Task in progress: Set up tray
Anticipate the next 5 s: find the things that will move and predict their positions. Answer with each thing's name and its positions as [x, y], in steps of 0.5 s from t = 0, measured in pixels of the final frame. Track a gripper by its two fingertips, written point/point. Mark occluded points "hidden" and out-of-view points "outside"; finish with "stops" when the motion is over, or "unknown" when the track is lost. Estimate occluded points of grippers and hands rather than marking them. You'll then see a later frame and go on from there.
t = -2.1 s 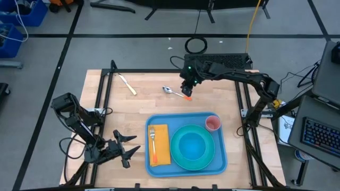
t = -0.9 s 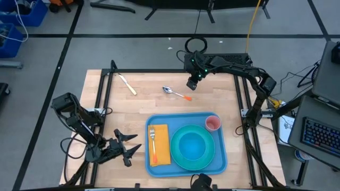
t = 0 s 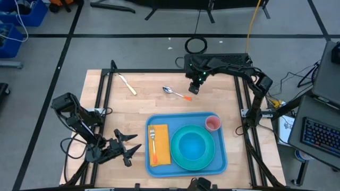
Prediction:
robot's right gripper: [190, 89]/[192, 86] [181, 93]/[182, 91] [177, 95]/[178, 93] [176, 95]/[177, 92] [175, 97]/[176, 95] [175, 95]/[176, 92] [176, 94]/[177, 90] [175, 94]/[176, 90] [175, 94]/[176, 90] [176, 95]/[177, 94] [177, 95]/[178, 93]

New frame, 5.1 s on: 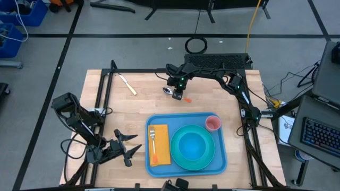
robot's right gripper: [177, 95]/[178, 93] [177, 94]/[178, 90] [176, 96]/[178, 90] [176, 95]/[178, 90] [177, 94]/[178, 91] [178, 99]/[178, 99] [177, 100]/[177, 100] [174, 96]/[174, 96] [173, 99]/[173, 95] [169, 102]/[170, 95] [170, 103]/[171, 97]

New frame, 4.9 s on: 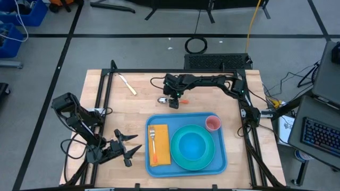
spoon with orange handle: [173, 100] [173, 100] [173, 99] [166, 99] [158, 115] [157, 134] [158, 143] [158, 148] [158, 148] [156, 147] [149, 142]
robot's left gripper: [138, 135]/[142, 145] [138, 135]/[142, 145] [138, 135]/[142, 145] [138, 135]/[142, 145] [138, 134]/[142, 144] [135, 136]/[140, 146] [137, 141]/[142, 151] [144, 139]/[148, 149] [147, 145]/[148, 149] [149, 145]/[149, 145] [139, 137]/[139, 137]
robot's right gripper: [170, 104]/[171, 97] [170, 102]/[171, 96] [170, 100]/[170, 99] [165, 98]/[165, 98] [156, 109]/[156, 109] [155, 135]/[155, 135] [156, 146]/[156, 146] [158, 149]/[158, 149] [158, 149]/[158, 149] [157, 148]/[157, 148] [156, 145]/[154, 142]

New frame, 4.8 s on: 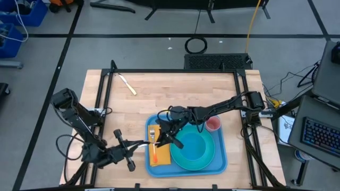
spoon with orange handle: [153, 144] [142, 140] [137, 141] [139, 147] [144, 150] [148, 150] [150, 150] [152, 149] stops
robot's left gripper: [144, 141]/[144, 141] [131, 136]/[131, 136] [121, 131]/[121, 131] [122, 137]/[122, 137] [129, 140]/[129, 140] [138, 136]/[138, 136] [142, 136]/[142, 136] [145, 134]/[145, 134] stops
robot's right gripper: [156, 146]/[155, 145] [158, 149]/[155, 145] [162, 155]/[159, 151] [161, 151]/[160, 148] [164, 149]/[163, 149] [166, 155]/[165, 156] [166, 160]/[164, 162] [164, 162]/[162, 166] [163, 162]/[161, 165] stops

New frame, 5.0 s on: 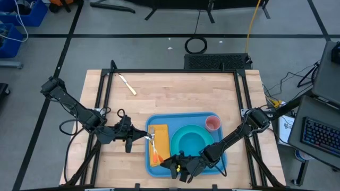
spoon with orange handle: [154, 149] [154, 149] [154, 149] [154, 146] [155, 143] [158, 142] [161, 141] [161, 142] [160, 141] stops
robot's left gripper: [147, 133]/[147, 133] [148, 133]/[148, 133] [147, 132]/[147, 135] [144, 126]/[146, 132] [137, 121]/[140, 128] [136, 125]/[140, 132] stops
robot's right gripper: [162, 163]/[160, 164] [161, 163]/[161, 164] [160, 166]/[160, 166] [160, 165]/[160, 165] [159, 161]/[159, 161] [157, 156]/[157, 156] [162, 150]/[162, 150] [162, 152]/[162, 152] [160, 148]/[160, 148] [158, 149]/[158, 149] [159, 152]/[159, 152]

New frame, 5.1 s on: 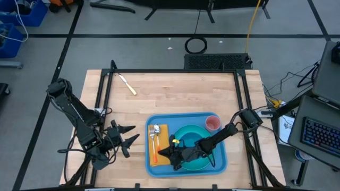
robot's left gripper: [136, 126]/[140, 134] [136, 126]/[140, 134] [136, 126]/[140, 134] [136, 126]/[140, 134] [136, 126]/[140, 134] [136, 127]/[140, 134] [136, 127]/[140, 134] [137, 127]/[140, 135] [137, 128]/[141, 136] [141, 119]/[145, 126] [141, 105]/[145, 112]
robot's right gripper: [159, 152]/[159, 152] [160, 154]/[160, 154] [161, 157]/[161, 157] [160, 156]/[160, 156] [159, 159]/[159, 159] [160, 161]/[160, 161] [160, 162]/[160, 162] [159, 163]/[158, 160] [156, 156]/[155, 153] [164, 162]/[164, 162] [175, 169]/[175, 168]

